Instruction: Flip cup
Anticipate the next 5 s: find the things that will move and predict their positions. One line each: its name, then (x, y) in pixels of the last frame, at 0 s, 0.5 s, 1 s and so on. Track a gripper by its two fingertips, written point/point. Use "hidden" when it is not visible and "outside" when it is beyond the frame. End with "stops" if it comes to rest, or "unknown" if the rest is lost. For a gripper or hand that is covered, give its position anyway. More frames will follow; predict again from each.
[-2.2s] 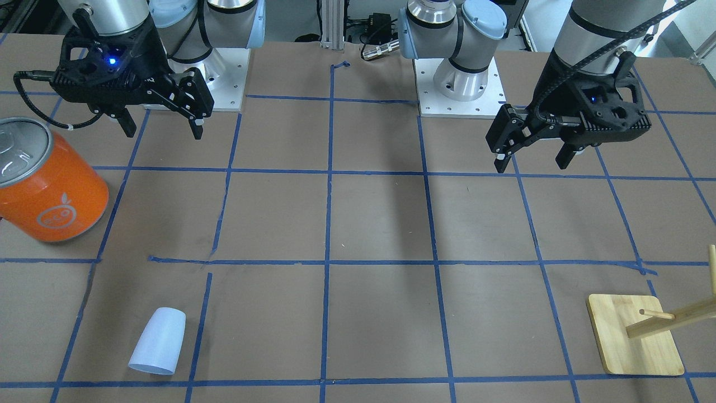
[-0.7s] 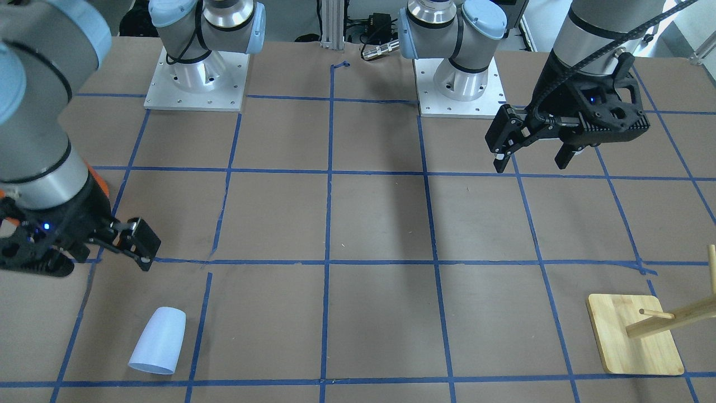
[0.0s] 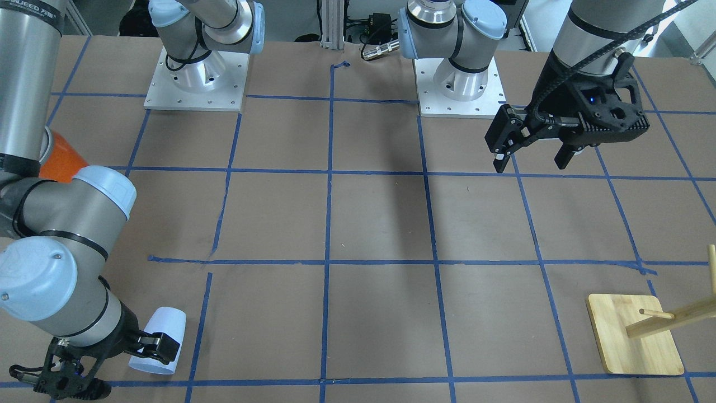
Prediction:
light blue cup: (159, 341) (159, 341) (159, 341) (159, 341) (170, 329) (181, 315) (187, 308) hidden hidden hidden (340, 265)
robot's right gripper: (166, 358)/(117, 350) (179, 358)/(134, 350) (184, 366)/(140, 359) (178, 365)/(148, 360) (171, 357)/(155, 354) (171, 346)/(156, 344) (239, 315)/(223, 316) (305, 283)/(290, 289) (335, 268)/(325, 278) (353, 270)/(348, 281) (360, 267)/(359, 279)

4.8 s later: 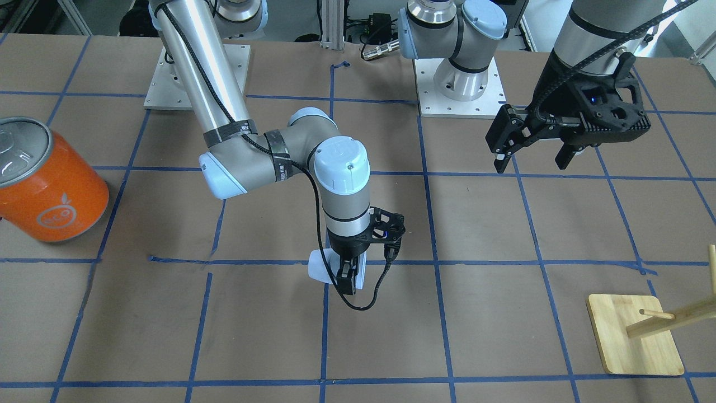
light blue cup: (335, 268) (351, 258) (350, 259) (347, 260) (350, 259) (352, 259) stops
robot's right gripper: (356, 270)/(354, 281) (370, 257)/(371, 268) (369, 259)/(370, 270) (363, 261)/(363, 272) (369, 258)/(369, 269) (370, 257)/(370, 268) (370, 257)/(370, 268) (370, 256)/(370, 270) (370, 248)/(369, 275) stops

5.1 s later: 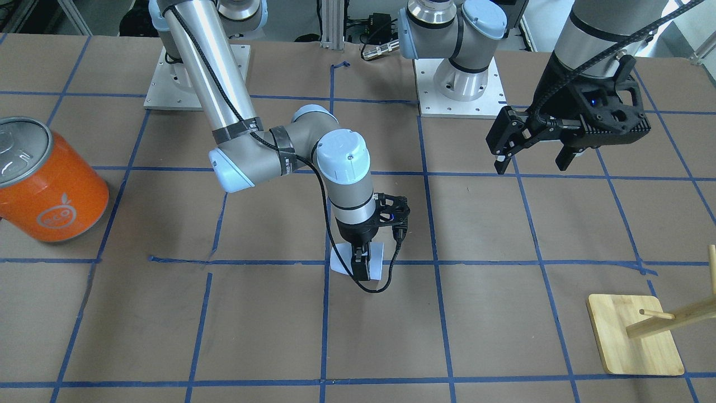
light blue cup: (357, 261) (357, 261) (357, 261) (357, 261) (357, 261) (357, 261) (357, 261) (360, 262) (368, 264) (377, 266) (420, 287)
robot's left gripper: (556, 167)/(500, 171) (557, 166)/(501, 170) (555, 171)/(499, 173) (528, 196)/(477, 196) (467, 251)/(427, 246) (421, 275)/(388, 267) (402, 276)/(371, 267) (389, 268)/(359, 261) (374, 266)/(362, 263) (372, 267)/(368, 266) (395, 280)/(392, 280)
robot's right gripper: (367, 246)/(366, 275) (346, 232)/(340, 263) (304, 209)/(279, 244) (271, 194)/(228, 225) (256, 179)/(203, 193) (218, 152)/(160, 156) (190, 122)/(129, 124) stops

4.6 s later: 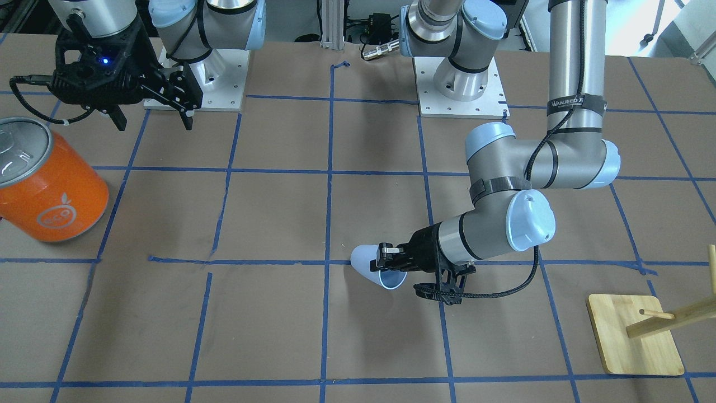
light blue cup: (378, 266) (426, 290) (467, 309) (496, 321) (525, 332) (525, 330) (519, 325) (513, 320) stops
robot's left gripper: (373, 268)/(370, 267) (402, 283)/(399, 283) (459, 310)/(456, 309) (509, 336)/(506, 335) (513, 334)/(510, 334) (507, 329)/(504, 329) (507, 330)/(501, 329) (533, 329)/(488, 322) (542, 281)/(490, 273) (542, 204)/(489, 198) (532, 166)/(478, 160)

